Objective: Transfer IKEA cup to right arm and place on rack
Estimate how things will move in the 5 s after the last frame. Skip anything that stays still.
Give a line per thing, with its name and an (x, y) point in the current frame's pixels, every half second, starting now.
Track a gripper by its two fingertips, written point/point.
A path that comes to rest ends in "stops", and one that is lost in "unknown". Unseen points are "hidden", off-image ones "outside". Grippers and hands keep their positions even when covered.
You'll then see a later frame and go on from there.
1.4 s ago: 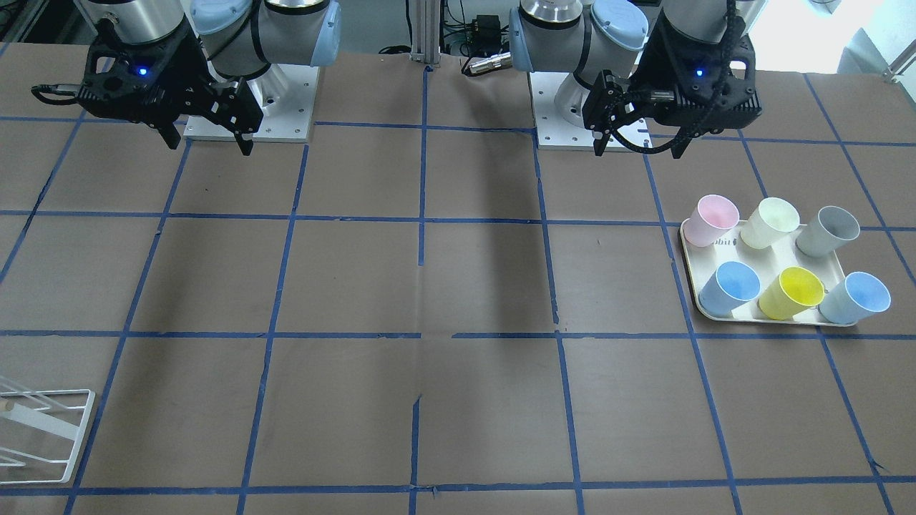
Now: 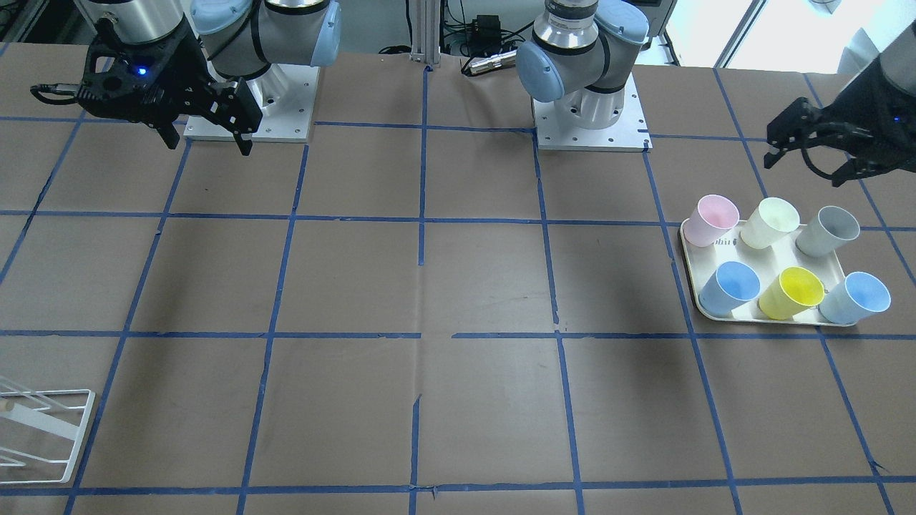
grey plastic cup: (827, 230) (827, 230) (827, 230) (827, 230) (827, 230) (827, 230) (827, 229) (826, 228) (826, 226) (849, 199) (853, 169)
robot's left gripper: (827, 180)/(764, 164) (892, 199)/(835, 184) (905, 223)/(853, 210) (895, 231)/(849, 218) (886, 238)/(842, 224) (879, 241)/(836, 228) (872, 240)/(834, 228) (854, 237)/(842, 233) (850, 230)/(849, 230) (876, 207)/(875, 206) (894, 177)/(893, 176)
robot's right gripper: (247, 153)/(182, 147) (247, 153)/(182, 148) (247, 153)/(183, 147) (248, 146)/(183, 141) (260, 147)/(196, 145) (342, 123)/(292, 144) (380, 89)/(349, 129) (371, 80)/(365, 118) (367, 59)/(374, 111) (366, 55)/(372, 114) (346, 57)/(363, 113)

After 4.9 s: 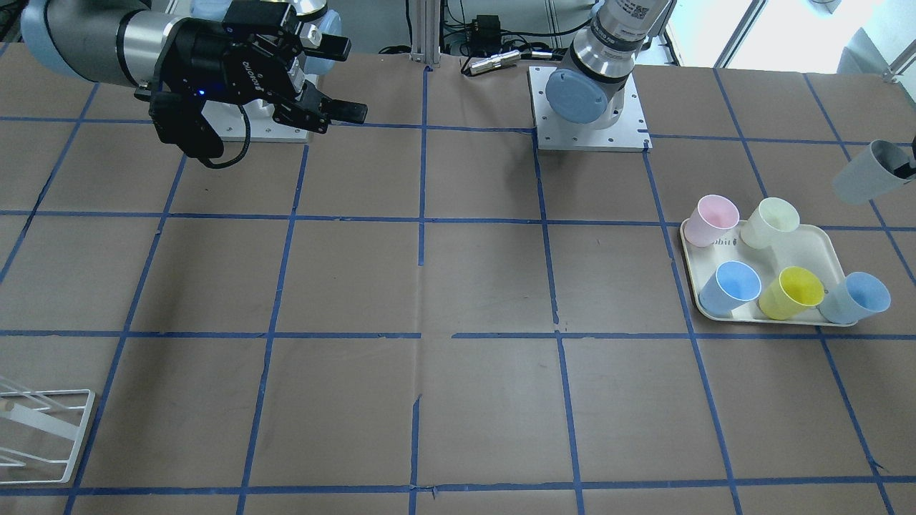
grey plastic cup: (870, 173) (761, 145) (653, 117) (550, 79) (471, 41) (440, 53) (426, 51) (417, 46) (411, 41) stops
robot's left gripper: (896, 180)/(895, 179) (819, 176)/(818, 175) (685, 155)/(685, 154) (541, 104)/(542, 102) (488, 70)/(488, 68) (458, 83)/(458, 81) (433, 78)/(433, 76) (430, 76)/(430, 74) stops
robot's right gripper: (349, 57)/(365, 113) (345, 57)/(362, 114) (345, 58)/(363, 114) (346, 59)/(363, 115) (345, 57)/(363, 112) (349, 41)/(368, 96) (369, 37)/(385, 88) (373, 38)/(389, 84) (376, 40)/(391, 81) (376, 26)/(391, 65) (378, 24)/(392, 62)

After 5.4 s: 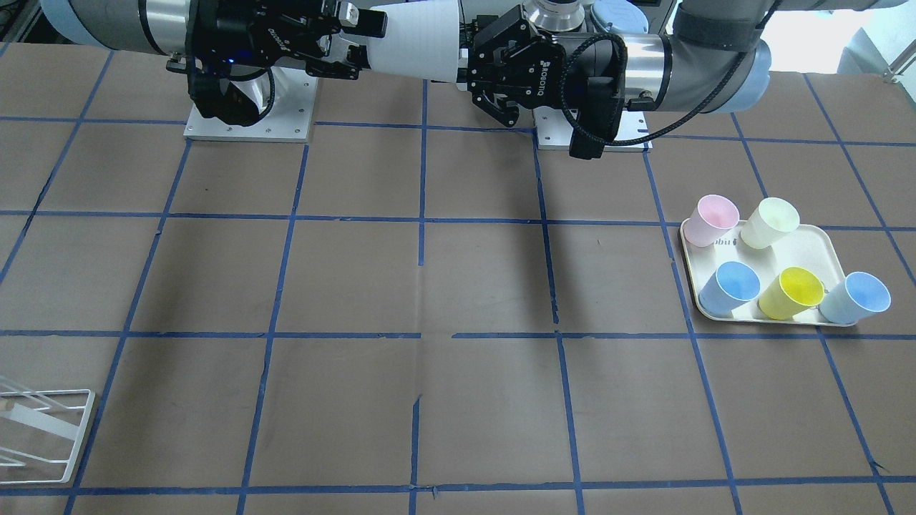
grey plastic cup: (414, 39) (374, 57) (335, 76) (263, 103) (176, 134) (93, 169) (54, 236) (15, 304) (3, 333) (1, 343) (1, 350)
robot's left gripper: (428, 71)/(428, 69) (428, 78)/(427, 66) (440, 102)/(439, 36) (456, 113)/(456, 44) (473, 135)/(465, 78) (515, 181)/(485, 147) (589, 231)/(536, 210) (621, 216)/(551, 209) (640, 188)/(566, 184) (651, 197)/(578, 200) (672, 196)/(603, 199)
robot's right gripper: (383, 31)/(394, 61) (372, 37)/(385, 66) (317, 61)/(336, 88) (244, 88)/(253, 111) (190, 116)/(167, 133) (108, 148)/(60, 161) (40, 229)/outside (14, 288)/outside outside outside outside

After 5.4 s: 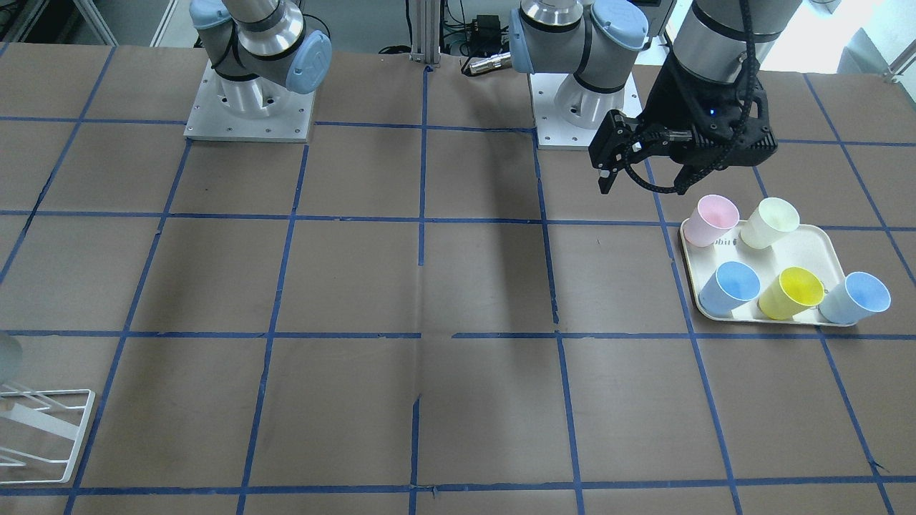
grey plastic cup: (1, 355) (6, 359) (10, 364) (14, 366) (17, 366) stops
robot's right gripper: outside (3, 344)/outside (13, 348)/outside (21, 351)/outside (24, 351)/outside (29, 336)/outside (37, 246)/outside (111, 161)/(42, 161) (199, 141)/(128, 141) (252, 123)/(186, 123) (256, 133)/(192, 130)

